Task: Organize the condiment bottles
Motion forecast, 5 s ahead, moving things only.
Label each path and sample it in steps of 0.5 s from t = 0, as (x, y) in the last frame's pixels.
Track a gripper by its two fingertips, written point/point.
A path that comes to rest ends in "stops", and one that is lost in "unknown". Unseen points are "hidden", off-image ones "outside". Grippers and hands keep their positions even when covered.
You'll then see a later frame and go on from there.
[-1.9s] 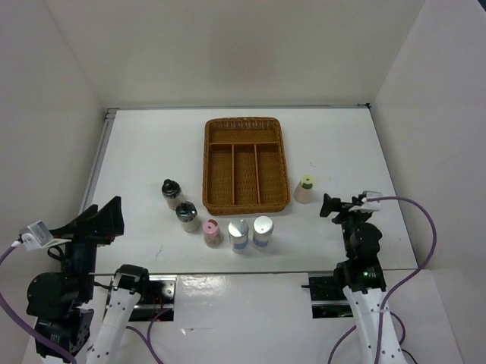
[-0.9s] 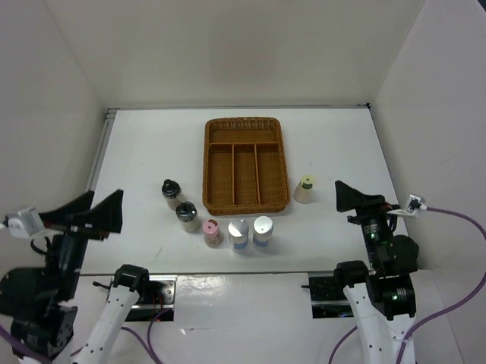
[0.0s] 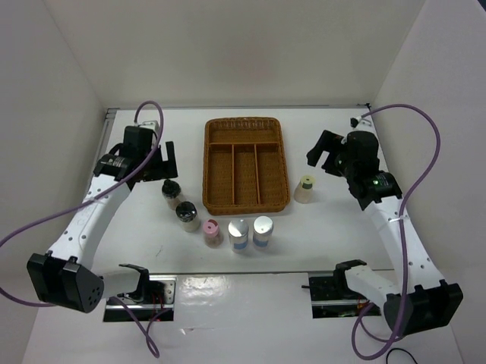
brown spice bottle with black knob cap: (173, 194) (173, 194) (173, 194) (173, 194) (172, 194) (169, 189) (183, 150) (208, 146) (217, 149) stops
robot's left gripper: (149, 175)/(175, 172) (151, 181)/(176, 178) (155, 183)/(176, 180) (159, 184)/(174, 183) (163, 183)/(170, 183) (161, 178)/(168, 177) (174, 139)/(182, 139) (202, 132)/(209, 132) (213, 136)/(220, 137) (216, 139)/(222, 139) (212, 139)/(227, 140)
robot's right gripper: (309, 154)/(333, 162) (304, 162)/(328, 170) (304, 162)/(328, 170) (305, 162)/(329, 171) (305, 163)/(329, 172) (303, 165)/(327, 174) (302, 169)/(325, 177) (298, 172)/(321, 181) (296, 176)/(319, 184) (295, 179)/(317, 186) (295, 182)/(316, 188)

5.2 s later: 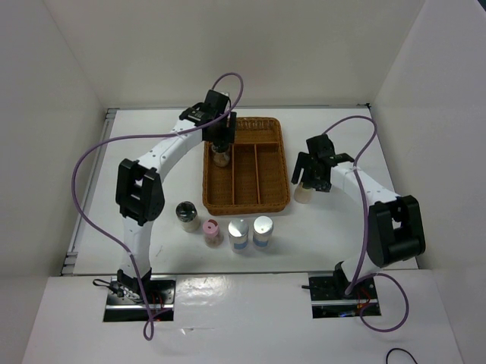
white powder jar with black lid: (188, 217) (188, 217) (188, 217) (188, 217) (188, 217) (188, 217) (188, 217) (188, 217) (187, 217) (187, 217) (180, 198)
yellow-capped bottle: (305, 190) (300, 175) (286, 135) (254, 130) (242, 143) (245, 149) stops
robot's left gripper: (210, 139)/(230, 141) (207, 131)/(231, 134) (173, 161)/(200, 160) (171, 189)/(197, 186) (168, 188)/(196, 186) (170, 190)/(197, 187) (175, 195)/(200, 194) (174, 206)/(196, 205) (178, 207)/(193, 206) (182, 208)/(186, 207) (173, 187)/(178, 187)
robot's right gripper: (295, 183)/(316, 189) (301, 184)/(314, 188) (295, 132)/(310, 135) (243, 130)/(257, 129) (238, 140)/(251, 139) (241, 150)/(254, 148) (237, 153)/(259, 150) (241, 132)/(267, 130) (244, 144)/(270, 141) (244, 148)/(270, 146) (247, 154)/(273, 153)

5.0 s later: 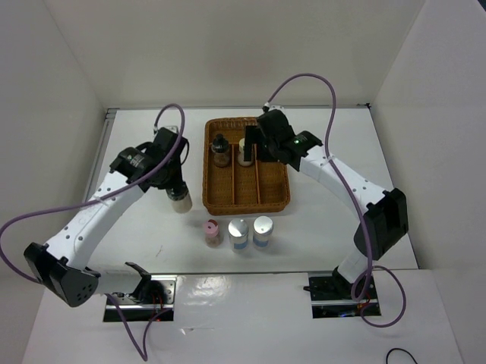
white powder jar with black lid: (179, 197) (195, 169) (212, 164) (220, 163) (219, 168) stops
pink-capped bottle: (212, 233) (212, 233) (212, 233) (212, 233) (212, 233) (212, 233) (212, 233) (212, 233) (212, 232) (211, 231) (223, 192)
robot's left gripper: (173, 183)/(178, 183) (192, 154)/(196, 154) (209, 146)/(213, 147) (217, 148)/(221, 148) (216, 156)/(220, 157) (203, 151)/(228, 152) (144, 142)/(172, 134) (136, 153)/(164, 144) (137, 155)/(165, 148) (137, 157)/(164, 150) (128, 156)/(156, 147)
robot's right gripper: (248, 154)/(274, 154) (263, 164)/(289, 165) (266, 164)/(291, 165) (261, 170)/(285, 167) (247, 183)/(269, 170) (234, 196)/(252, 175) (208, 237)/(220, 211) (199, 237)/(212, 212) (202, 238)/(213, 218) (205, 234)/(212, 222) (193, 203)/(203, 189)

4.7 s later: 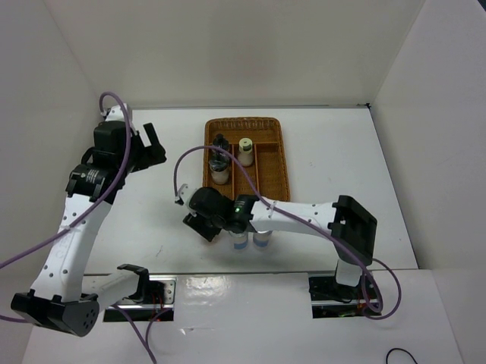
pink-capped bottle: (210, 231) (229, 175) (242, 148) (244, 162) (244, 169) stops
silver-lidded shaker with blue label: (238, 235) (238, 235) (238, 235) (238, 235) (238, 235) (238, 235) (238, 235) (238, 235) (238, 235) (242, 220) (259, 164)
robot's left gripper: (135, 157)/(163, 149) (126, 155)/(155, 146) (134, 157)/(162, 149) (144, 163)/(171, 156) (151, 164)/(177, 158) (156, 169)/(181, 164) (158, 176)/(182, 171) stops
robot's right gripper: (201, 232)/(209, 219) (200, 178)/(212, 166) (243, 140)/(257, 134) (238, 163)/(250, 157) (235, 169)/(250, 160) (234, 158)/(258, 146) (220, 227)/(236, 202) (225, 237)/(241, 214) (229, 238)/(243, 220) (231, 236)/(242, 221) (249, 165)/(267, 156)

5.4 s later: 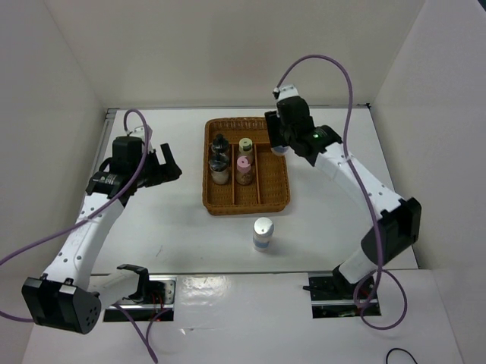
silver-lidded shaker with blue label: (280, 140) (271, 143) stops
silver-lidded shaker with blue label: (262, 233) (262, 233) (262, 233) (262, 233) (262, 233) (262, 233) (262, 233) (263, 233) (263, 232) (263, 230) (269, 210)
robot's left gripper: (156, 177)/(180, 171) (154, 174)/(178, 167) (155, 170)/(178, 163) (154, 168)/(178, 161) (152, 171)/(176, 165) (152, 175)/(176, 170) stops
robot's right gripper: (274, 135)/(292, 131) (264, 139)/(279, 134) (258, 141)/(280, 134) (250, 136)/(278, 127) (244, 221)/(269, 211) (238, 226)/(265, 219) (245, 225)/(273, 220) (256, 234)/(284, 230) (250, 231)/(274, 227) (255, 232)/(273, 229) (250, 218)/(269, 216)

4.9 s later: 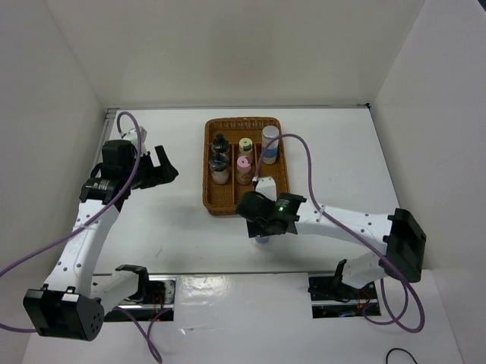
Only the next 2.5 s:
silver-lidded shaker with blue label: (263, 227) (283, 167) (278, 159) (273, 156) (272, 159) (272, 161)
robot's right gripper: (255, 229)/(273, 226) (279, 163)/(298, 166) (273, 151)/(291, 152) (266, 154)/(283, 154) (266, 160)/(283, 160) (264, 150)/(289, 151)

